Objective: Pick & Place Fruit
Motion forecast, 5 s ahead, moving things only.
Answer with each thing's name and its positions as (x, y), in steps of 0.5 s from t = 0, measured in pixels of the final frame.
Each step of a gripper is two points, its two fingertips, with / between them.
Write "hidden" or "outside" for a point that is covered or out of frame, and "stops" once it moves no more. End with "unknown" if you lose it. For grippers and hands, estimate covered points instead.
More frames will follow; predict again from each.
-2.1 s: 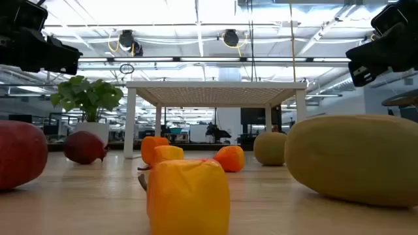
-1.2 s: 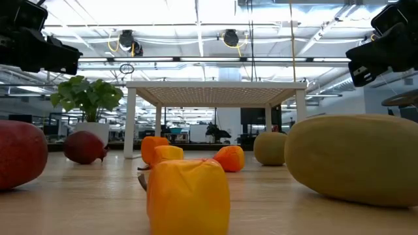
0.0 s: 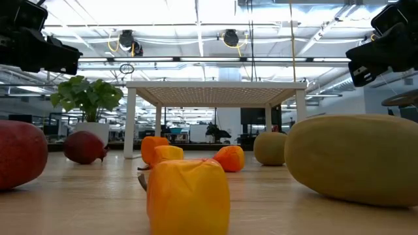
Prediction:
robot's right gripper: (347, 59)/(347, 59) (347, 57)/(347, 57) (346, 47)/(346, 47) (349, 2)/(349, 2) (349, 1)/(349, 1) (355, 18)/(355, 18) (398, 50)/(398, 50) outside outside outside outside

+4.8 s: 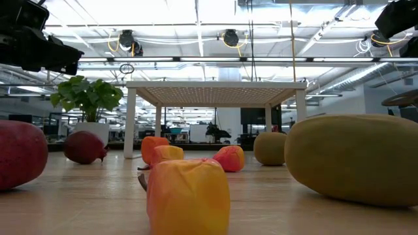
red collapsible colander with gray rim: (411, 101) (411, 101) (411, 101) (411, 101) (413, 96) (415, 48) hidden hidden (283, 0) (232, 5) (216, 8)
robot's left gripper: (80, 54)/(78, 54) (80, 54)/(78, 54) (80, 54)/(78, 54) (80, 54)/(78, 54) (80, 54)/(78, 54) (82, 45)/(80, 44) (81, 9)/(80, 7) outside (96, 13)/(95, 11) outside outside
robot's right gripper: outside outside outside outside outside outside outside outside outside (251, 12)/(251, 12) (247, 9)/(247, 9)

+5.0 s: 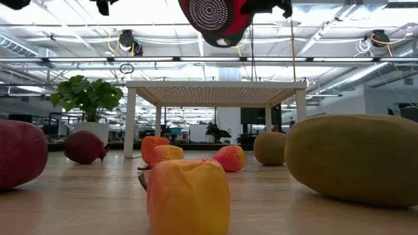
red collapsible colander with gray rim: (216, 8) (223, 12) (222, 11) (220, 11) (219, 11) (217, 10) (208, 10) (201, 11) (199, 13) (198, 19) (198, 26)
robot's left gripper: outside outside outside (168, 5)/(169, 5) (172, 5)/(178, 0) (170, 6)/outside (169, 4)/outside (170, 5)/(175, 3) (171, 6)/(171, 6) (169, 15)/(169, 15) (167, 21)/(167, 21)
robot's right gripper: (247, 9)/(247, 9) (255, 11)/(255, 11) (251, 11)/(251, 11) (251, 11)/(251, 11) (251, 11)/(251, 11) (250, 10)/(250, 10) (236, 16)/(236, 16) (235, 15)/(236, 15) (227, 11)/(231, 14) (220, 7)/(232, 16) outside/(241, 1)

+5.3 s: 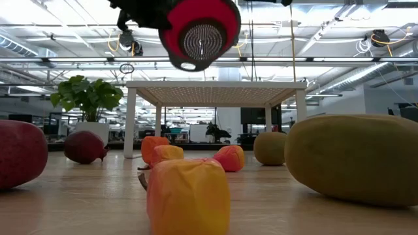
red collapsible colander with gray rim: (199, 28) (199, 29) (196, 20) (195, 18) (196, 28) (189, 43) (186, 47) (184, 56) (185, 55) (186, 56) (187, 57)
robot's left gripper: (172, 25)/(172, 25) (172, 29)/(172, 29) (171, 24)/(171, 23) (169, 29)/(169, 29) (169, 38)/(169, 38) (159, 50)/(159, 50) (157, 57)/(157, 57) (159, 63)/(159, 63) (160, 62)/(160, 62) (161, 62)/(162, 61) (162, 72)/(165, 70)

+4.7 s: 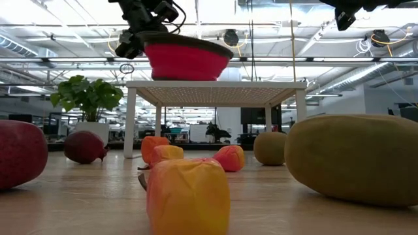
robot's left gripper: (161, 64)/(163, 62) (161, 72)/(164, 70) (152, 76)/(160, 71) (150, 69)/(160, 61) (138, 37)/(147, 27) (117, 11)/outside outside outside outside outside outside
robot's right gripper: outside outside outside outside outside outside outside (317, 15)/(317, 15) (315, 19)/(315, 19) stops

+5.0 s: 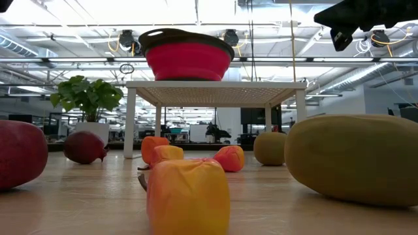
robot's left gripper: outside outside outside outside outside outside outside outside outside (84, 15)/outside outside

